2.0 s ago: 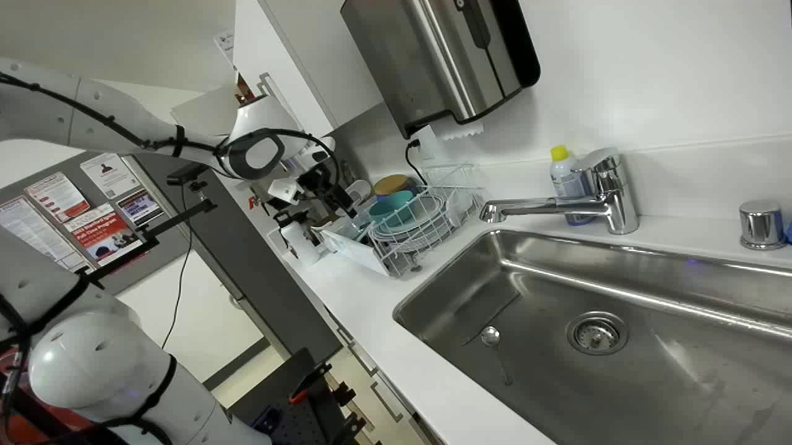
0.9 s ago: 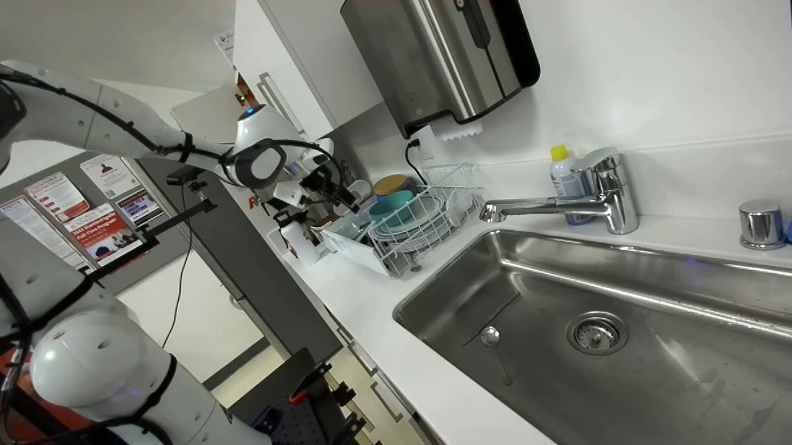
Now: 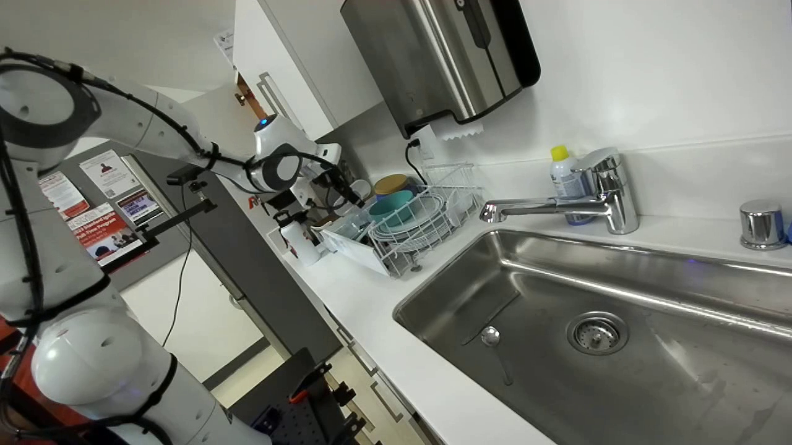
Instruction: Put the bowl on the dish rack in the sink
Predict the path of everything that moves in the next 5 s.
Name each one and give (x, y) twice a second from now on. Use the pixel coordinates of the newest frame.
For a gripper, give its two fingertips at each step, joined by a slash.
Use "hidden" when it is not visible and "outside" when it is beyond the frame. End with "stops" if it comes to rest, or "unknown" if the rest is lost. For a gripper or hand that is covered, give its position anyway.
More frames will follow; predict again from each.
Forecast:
teal bowl: (394, 210) (394, 210) (394, 210) (394, 210) (394, 210) (391, 209) (385, 207) (383, 204) (381, 193) (373, 186) (364, 176)
gripper: (363, 204)/(350, 193) (374, 206)/(366, 192) (375, 207)/(366, 194) (376, 211)/(370, 198) (381, 216)/(375, 203) (387, 221)/(382, 211) (385, 217)/(384, 215) (384, 212)/(384, 212) (384, 200)/(383, 199) (376, 194)/(375, 193) (365, 180)/(365, 179)

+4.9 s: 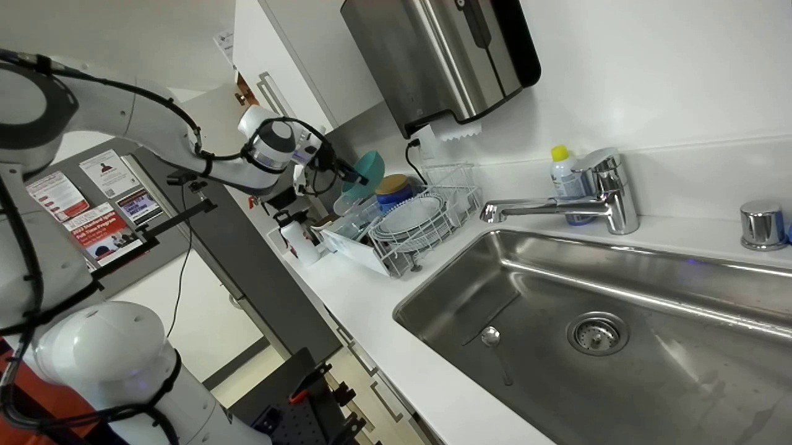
teal bowl: (364, 176) (368, 176) (379, 177) (390, 179) (423, 164) (432, 159) (475, 163) (513, 189) (536, 216) (548, 240) (571, 282)
gripper: (366, 182)/(365, 181) (362, 179)/(362, 179) (357, 189)/(358, 189) (374, 186)/(375, 185) (413, 164)/(413, 164) (419, 157)/(419, 157) (463, 151)/(463, 152) (526, 172)/(525, 173) (555, 216)/(553, 216) (560, 221)/(559, 221) (599, 286)/(597, 286)

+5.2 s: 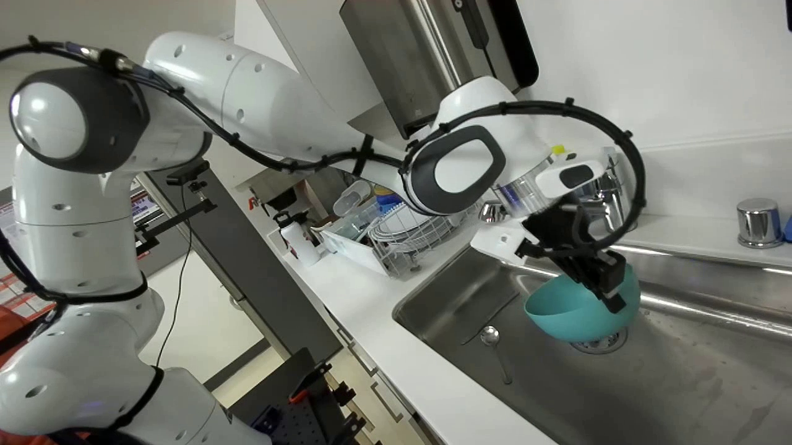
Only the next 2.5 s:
teal bowl: (583, 302) (612, 317) (642, 333) (662, 346) (677, 359) (684, 366)
gripper: (619, 306)/(617, 306) (655, 331)/(653, 330) (692, 346)/(689, 345) (722, 369)/(719, 367) (754, 384)/(727, 373) (776, 375)/(698, 346)

